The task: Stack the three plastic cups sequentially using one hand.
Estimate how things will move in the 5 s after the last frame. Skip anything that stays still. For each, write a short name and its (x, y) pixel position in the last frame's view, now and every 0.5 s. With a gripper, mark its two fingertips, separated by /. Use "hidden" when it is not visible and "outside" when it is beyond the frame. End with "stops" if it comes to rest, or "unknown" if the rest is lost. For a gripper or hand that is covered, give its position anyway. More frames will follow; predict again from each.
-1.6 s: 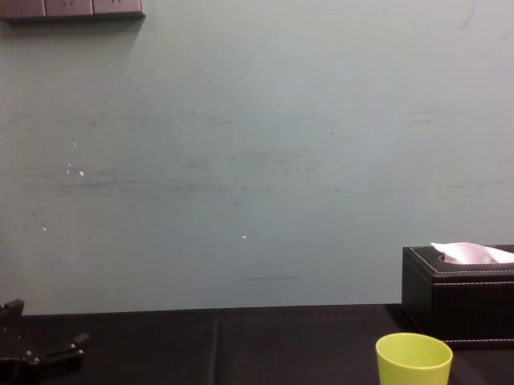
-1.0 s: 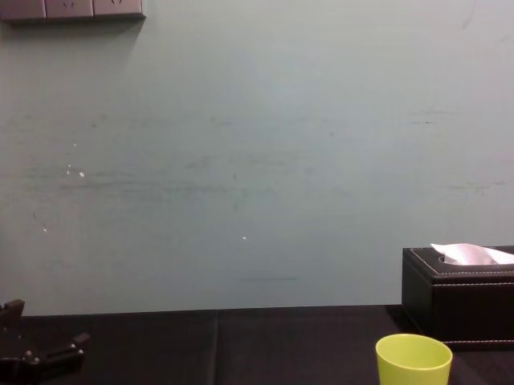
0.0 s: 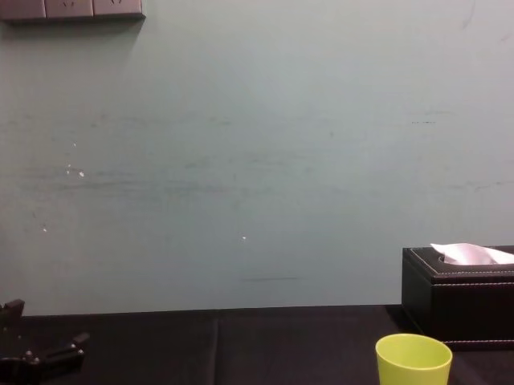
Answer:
purple plastic cup: hidden (512, 366) (470, 337) (426, 309) (414, 313) (412, 328) (413, 335) (413, 352) (413, 368) stops
right gripper: outside (497, 382)/(512, 349) (443, 340)/(472, 312) (389, 298)/(429, 275) (376, 300)/(418, 277) (375, 317)/(417, 292) (376, 325)/(418, 300) (375, 327)/(419, 299) (375, 325)/(423, 295) (396, 316)/(447, 286) outside

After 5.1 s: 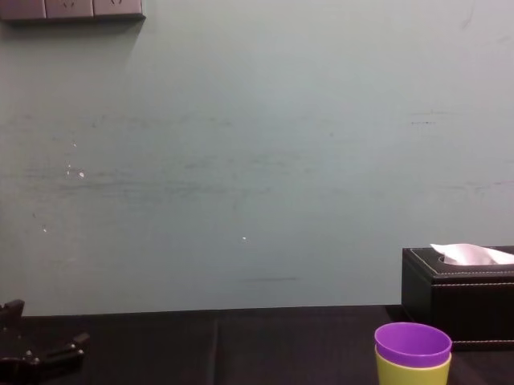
blue plastic cup: hidden hidden hidden hidden hidden hidden hidden hidden hidden (403, 261) (413, 285)
right gripper: outside outside outside outside outside outside outside outside outside (364, 245)/(409, 226) (376, 268)/(419, 249)

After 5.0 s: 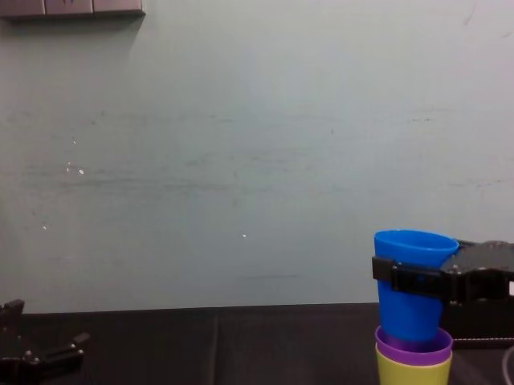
blue plastic cup: (413, 285) (414, 322) (413, 333) (413, 348) (413, 359) stops
right gripper: (376, 268)/(419, 249) (378, 310)/(420, 286) (376, 324)/(418, 298) (375, 332)/(418, 303) (391, 309)/(441, 280) (459, 303)/(493, 276) (493, 325)/(512, 294) (494, 332)/(512, 301) stops

